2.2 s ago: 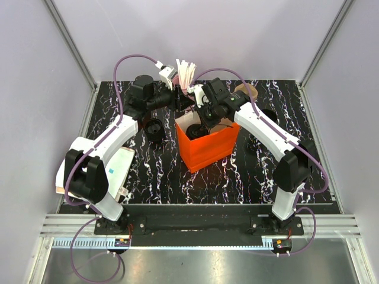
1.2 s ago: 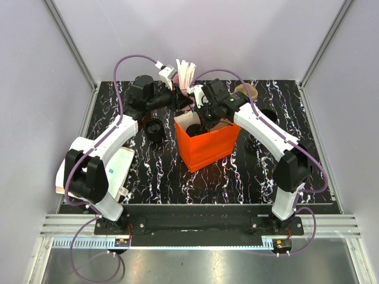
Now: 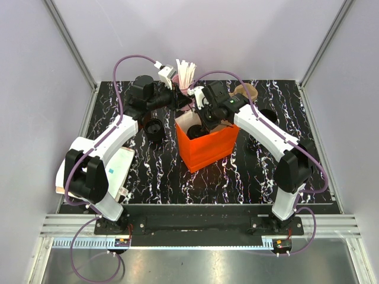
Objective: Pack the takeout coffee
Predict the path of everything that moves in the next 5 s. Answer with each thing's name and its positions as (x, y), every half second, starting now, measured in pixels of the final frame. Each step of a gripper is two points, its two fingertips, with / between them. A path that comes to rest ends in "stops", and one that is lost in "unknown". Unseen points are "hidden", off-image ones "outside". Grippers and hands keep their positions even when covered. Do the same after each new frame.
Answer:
robot's right gripper: (204, 128)/(204, 128) (202, 129)/(202, 129) (202, 129)/(202, 129) (202, 129)/(202, 129) (203, 129)/(203, 129) (203, 129)/(203, 129) (203, 129)/(203, 129) (202, 129)/(203, 128) (200, 131)/(205, 127) (197, 133)/(208, 124) (197, 131)/(211, 118)

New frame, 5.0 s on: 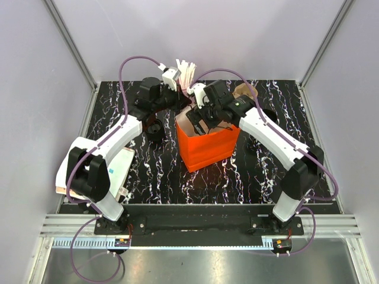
robot's left gripper: (191, 101)/(191, 101) (195, 101)/(195, 101) (201, 101)/(201, 101) (206, 96)/(206, 96) (204, 95)/(213, 101) (178, 75)/(194, 86) (166, 67)/(183, 74) (169, 59)/(183, 64) (167, 60)/(179, 61) (171, 59)/(180, 60) (171, 59)/(179, 60)
robot's right gripper: (196, 131)/(210, 118) (202, 124)/(217, 109) (210, 123)/(225, 106) (242, 99)/(263, 88) (252, 99)/(275, 91) (257, 98)/(280, 90) (266, 104)/(289, 98) (270, 103)/(294, 99) (273, 102)/(296, 99) (275, 104)/(298, 101) (277, 103)/(300, 102)

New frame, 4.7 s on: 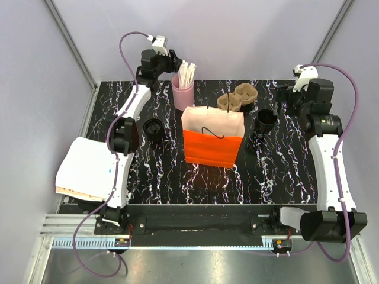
white wrapped straw: (181, 83) (181, 83) (181, 83) (178, 82) (173, 74) (161, 69) (158, 69) (172, 77) (196, 88) (218, 103) (231, 117)
robot's left gripper: (171, 59)/(180, 60) (173, 60)/(178, 60) (176, 60)/(176, 60) (173, 62)/(173, 62) (166, 49)/(166, 49) (160, 42)/(160, 42) (159, 39)/(159, 39) (181, 50)/(181, 50) (207, 52)/(207, 52) (242, 83)/(242, 83) (256, 104)/(256, 104)
robot's right gripper: (275, 104)/(298, 102) (277, 104)/(300, 103) (277, 104)/(299, 103) (276, 104)/(298, 103) (275, 104)/(296, 102) (272, 104)/(293, 102) (270, 106)/(291, 104) (267, 113)/(287, 111) (265, 116)/(285, 114) stops

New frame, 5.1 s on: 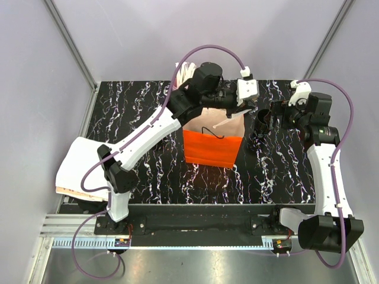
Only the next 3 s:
white wrapped straw: (232, 119) (233, 131) hidden hidden hidden hidden hidden
robot's left gripper: (256, 106)/(256, 106) (257, 122)/(257, 122) (254, 120)/(253, 135) (196, 80)/(205, 105) (130, 76)/(148, 86) (102, 102)/(120, 104) (84, 87)/(109, 92)
robot's right gripper: (266, 118)/(286, 115) (266, 118)/(286, 115) (267, 118)/(286, 115) (267, 118)/(287, 114) (270, 112)/(291, 108) (278, 96)/(303, 90) (286, 89)/(314, 82)

